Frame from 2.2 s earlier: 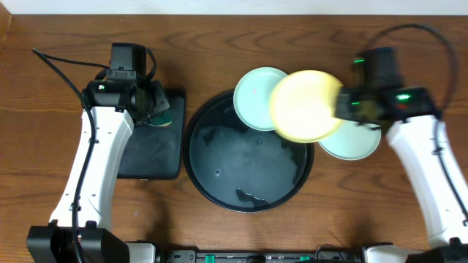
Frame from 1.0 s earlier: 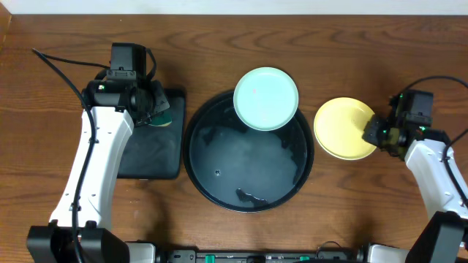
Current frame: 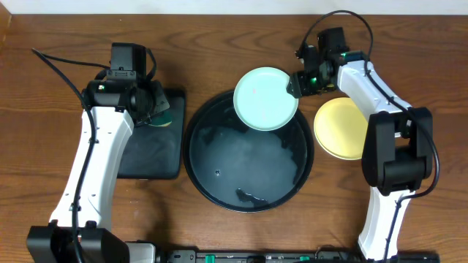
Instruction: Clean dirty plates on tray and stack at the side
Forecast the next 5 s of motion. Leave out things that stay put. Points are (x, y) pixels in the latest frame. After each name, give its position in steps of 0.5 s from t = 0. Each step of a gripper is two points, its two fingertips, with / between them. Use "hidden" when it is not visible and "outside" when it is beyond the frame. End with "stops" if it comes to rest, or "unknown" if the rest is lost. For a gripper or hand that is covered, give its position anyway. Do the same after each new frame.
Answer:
mint green plate: (266, 99) (264, 101) (250, 111) (241, 134) (238, 135) (236, 134) stops
green and yellow sponge: (159, 111) (159, 111) (159, 111) (159, 111) (168, 112) (187, 119) (207, 125) (226, 132) (240, 135) (222, 126) (227, 137)
left gripper: (149, 114)/(165, 108) (149, 114)/(165, 108) (149, 114)/(165, 108) (149, 114)/(165, 108) (159, 115)/(175, 109) (179, 120)/(195, 116) (198, 125)/(214, 123) (218, 131)/(234, 131) (230, 134)/(245, 132) (214, 125)/(229, 124) (219, 134)/(233, 136)
right gripper: (289, 85)/(291, 91) (292, 87)/(293, 91) (280, 98)/(282, 102) (265, 116)/(268, 120) (263, 115)/(265, 118) (261, 116)/(264, 120) (259, 117)/(262, 121) stops

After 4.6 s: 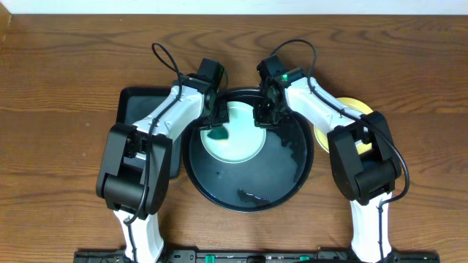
mint green plate: (233, 132) (233, 132) (233, 132) (233, 132) (232, 132) (232, 132) (232, 132) (230, 131) (237, 122) (250, 107) (259, 101)
green and yellow sponge: (219, 124) (230, 140) (219, 129) (229, 136) (230, 136) (216, 129) (195, 91) (170, 97) stops
left gripper: (211, 123)/(225, 122) (222, 137)/(235, 140) (211, 128)/(226, 129) (221, 133)/(234, 137) (222, 133)/(235, 137) (208, 127)/(224, 129) (186, 91)/(204, 91) (161, 99)/(178, 96) stops
right gripper: (257, 118)/(260, 122) (256, 118)/(259, 122) (255, 118)/(258, 122) (255, 118)/(258, 122) (255, 118)/(258, 122) (255, 118)/(258, 122) (255, 118)/(258, 122) (253, 118)/(256, 121) (255, 111)/(259, 114) (257, 101)/(262, 101) (262, 103)/(267, 99)

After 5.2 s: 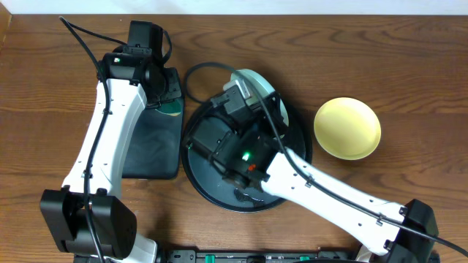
mint green plate: (259, 101) (260, 99) (250, 119) (310, 103) (351, 103) (347, 124) stops
green and yellow sponge: (170, 97) (170, 97) (170, 98) (169, 98) (169, 99) (166, 101) (151, 106) (154, 124) (156, 132) stops
left gripper: (161, 99)/(178, 96) (161, 99)/(178, 96) (161, 100)/(178, 96) (160, 101)/(177, 97) (160, 101)/(177, 97) (158, 103)/(175, 99) (143, 107)/(161, 103) (142, 120)/(165, 117) (140, 123)/(167, 120) (136, 118)/(163, 115) (131, 113)/(159, 109)
right gripper: (266, 103)/(272, 99) (270, 102)/(276, 96) (260, 110)/(265, 113) (333, 100)/(336, 104) (379, 106)/(381, 111) (372, 127)/(374, 131) (362, 115)/(366, 122) (359, 109)/(365, 116) (367, 110)/(372, 124) (381, 114)/(383, 139) (396, 119)/(395, 155)

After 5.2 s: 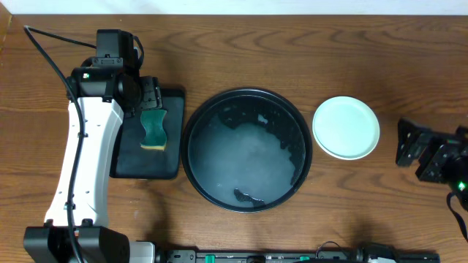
left gripper: (129, 111)/(158, 107) (129, 111)/(158, 107) (129, 111)/(158, 107) (129, 111)/(158, 107) (129, 111)/(158, 107) (129, 112)/(158, 108) (121, 120)/(154, 116) (119, 133)/(153, 130) (122, 147)/(155, 144) stops
right gripper: (402, 121)/(399, 161) (380, 121)/(388, 151) (349, 138)/(397, 135) (341, 149)/(385, 146) stops

